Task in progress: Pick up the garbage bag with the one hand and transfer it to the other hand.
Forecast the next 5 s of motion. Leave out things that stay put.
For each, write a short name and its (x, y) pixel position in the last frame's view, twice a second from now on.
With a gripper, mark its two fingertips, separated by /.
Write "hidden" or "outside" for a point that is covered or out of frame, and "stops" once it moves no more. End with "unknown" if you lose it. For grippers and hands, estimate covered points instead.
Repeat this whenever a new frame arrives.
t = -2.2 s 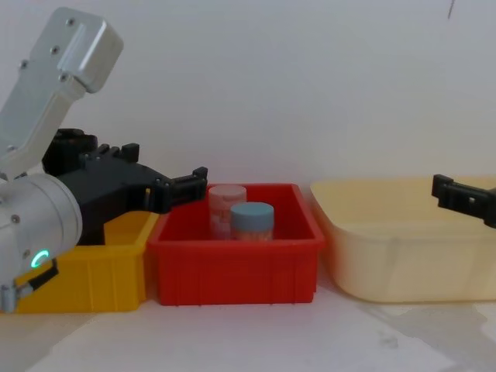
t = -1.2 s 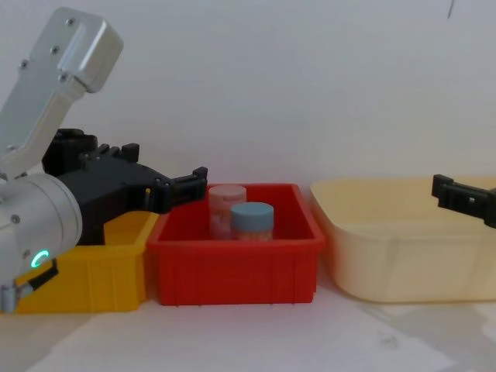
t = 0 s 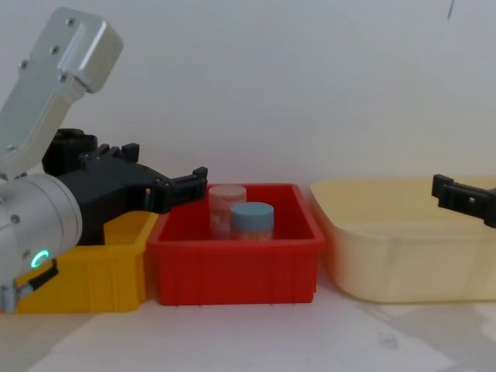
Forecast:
robot's left gripper: (141, 151)/(205, 177) (148, 141)/(212, 166) (132, 90)/(202, 110) (29, 105)/(108, 115) outside/(47, 124) outside/(66, 131) (28, 146)/(90, 145) (61, 160)/(117, 159) (74, 168)/(128, 166) (78, 169)/(131, 168) (79, 170)/(132, 169)
robot's right gripper: (435, 177)/outside (435, 170)/outside (400, 105)/(466, 107) (315, 86)/(378, 90) (246, 96)/(309, 96) (220, 112)/(283, 110) (213, 125)/(275, 121) (213, 127)/(273, 123) (204, 133)/(264, 129) (190, 154)/(249, 145) (202, 168)/(257, 156)

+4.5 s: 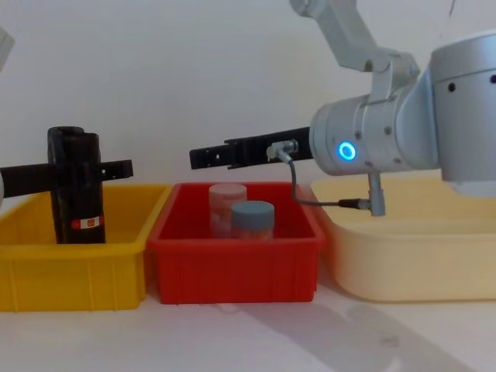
black garbage bag roll: (81, 208) (82, 207) (83, 207) (83, 207) (83, 207) (83, 207) (83, 207) (83, 207) (86, 207) (89, 208) (93, 196)
blue-lidded toothpick jar: (252, 238) (252, 238) (252, 238) (252, 238) (251, 238) (247, 238) (247, 238) (246, 239) (246, 239) (246, 239) (245, 224)
robot's left gripper: (78, 169)/(131, 168) (79, 170)/(132, 169) (79, 170)/(132, 169) (79, 170)/(132, 169) (79, 170)/(132, 169) (79, 170)/(132, 169) (79, 170)/(132, 169) (79, 170)/(132, 169) (87, 170)/(126, 169) (93, 170)/(119, 169) (94, 169)/(118, 169)
robot's right gripper: (190, 154)/(249, 145) (202, 168)/(257, 156) (220, 191)/(271, 176) (223, 205)/(274, 190) (218, 215)/(269, 200) (222, 217)/(261, 206) stops

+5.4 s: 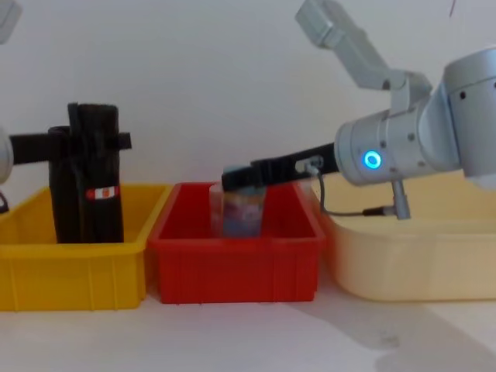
black garbage bag roll: (99, 178) (143, 94) (157, 43) (176, 25) (193, 19) (195, 14) stops
blue-lidded toothpick jar: (243, 204) (270, 127) (339, 82) (402, 70) (427, 95) (422, 163) (415, 230) stops
robot's left gripper: (104, 141)/(128, 140) (149, 58)/(171, 57) (167, 3)/(187, 2) outside outside outside stops
robot's right gripper: (224, 179)/(258, 173) (257, 92)/(291, 95) (329, 46)/(363, 51) (388, 38)/(425, 37) (413, 63)/(451, 58) (402, 100)/(445, 92) (390, 109)/(444, 98) (338, 60)/(391, 51) (253, 6)/(306, 1) outside (171, 2)/outside

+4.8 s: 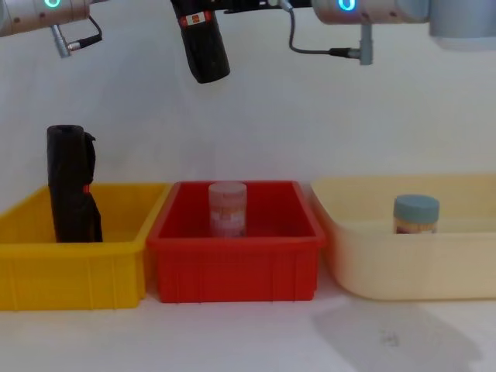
black garbage bag roll: (195, 12) (195, 12) (195, 12) (195, 12) (196, 12) (197, 12) (212, 8) (258, 29) (344, 91) (430, 153) (482, 191)
robot's right gripper: outside (163, 13)/(218, 2) (167, 32)/(219, 20) (170, 40)/(218, 30) (179, 39)/(208, 34) (179, 41)/(208, 35) (183, 40)/(211, 34) (234, 31)/(262, 27) (319, 54)/(347, 49) (424, 76)/(454, 71) (453, 79)/outside

